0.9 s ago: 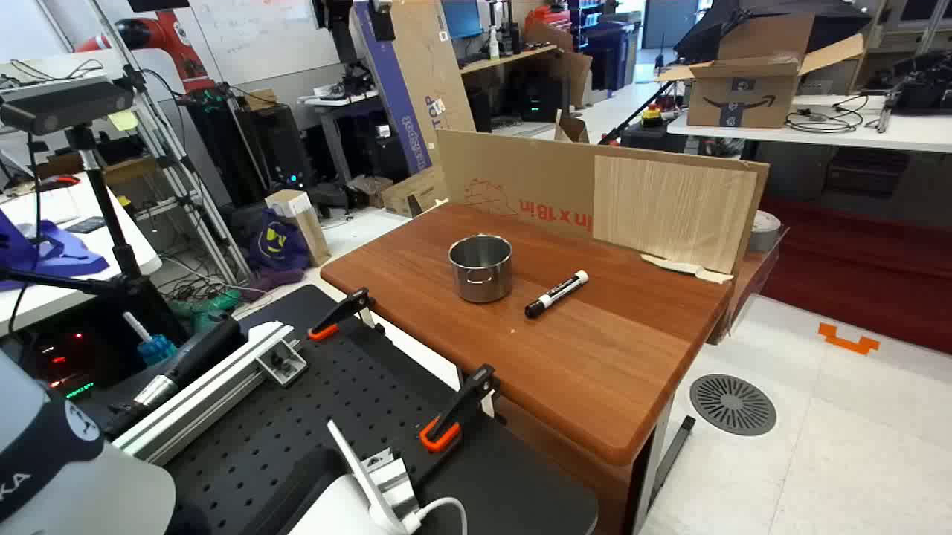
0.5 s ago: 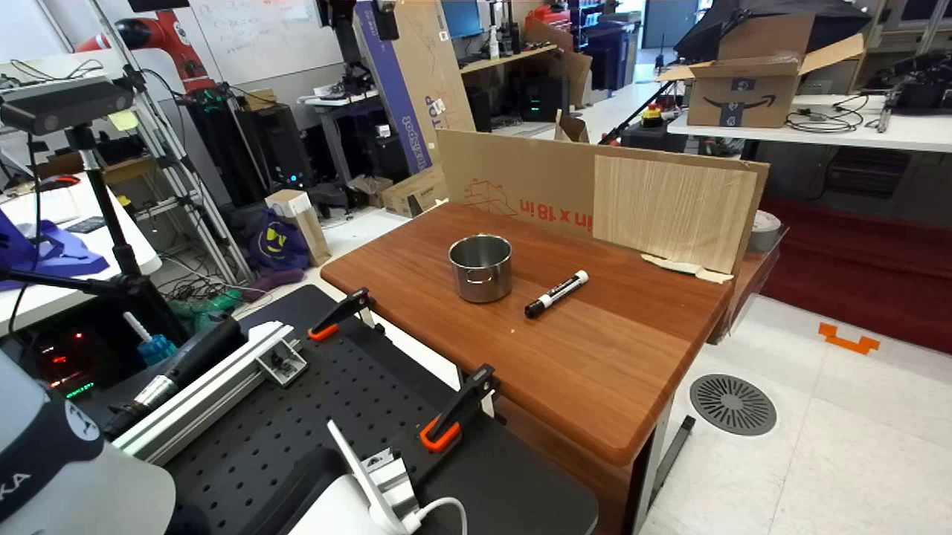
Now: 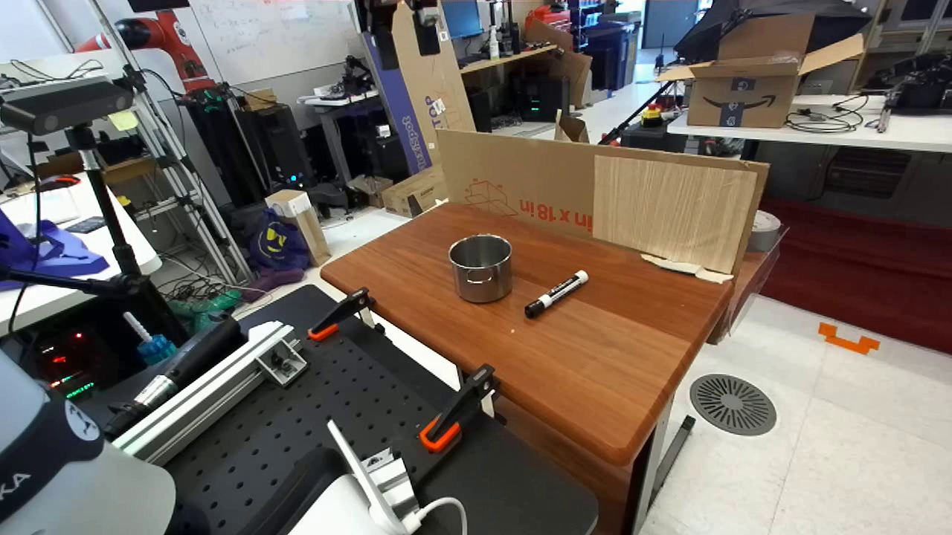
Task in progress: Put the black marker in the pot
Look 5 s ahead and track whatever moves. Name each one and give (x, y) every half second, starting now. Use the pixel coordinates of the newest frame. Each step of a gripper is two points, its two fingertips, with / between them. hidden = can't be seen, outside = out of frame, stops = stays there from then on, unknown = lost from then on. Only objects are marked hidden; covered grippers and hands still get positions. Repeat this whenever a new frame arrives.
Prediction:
gripper: (431, 53)/(394, 68) (481, 106)/(437, 110) (541, 167)/(492, 155) (567, 233)/(522, 206) (579, 280)/(537, 248) (578, 303)/(537, 270) (568, 316)/(528, 284) (571, 316)/(535, 288) (562, 311)/(548, 301) (559, 310)/(551, 304) (565, 301)/(557, 295)

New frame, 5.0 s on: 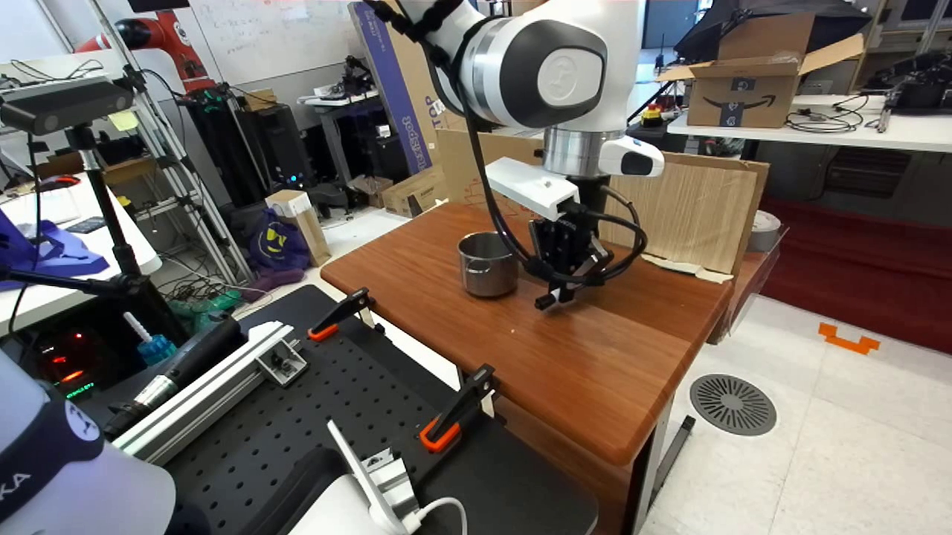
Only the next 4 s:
black and white marker: (565, 288) (571, 255) (546, 227) (500, 223) (467, 229) (475, 243) (482, 253) (485, 265) (485, 267)
gripper: (565, 301)/(557, 295) (576, 271)/(567, 265) (543, 239)/(534, 233) (491, 227)/(482, 222) (464, 237)/(455, 232) (471, 253)/(462, 248) (480, 262)/(471, 257) (500, 265)/(469, 250) (513, 261)/(468, 241)

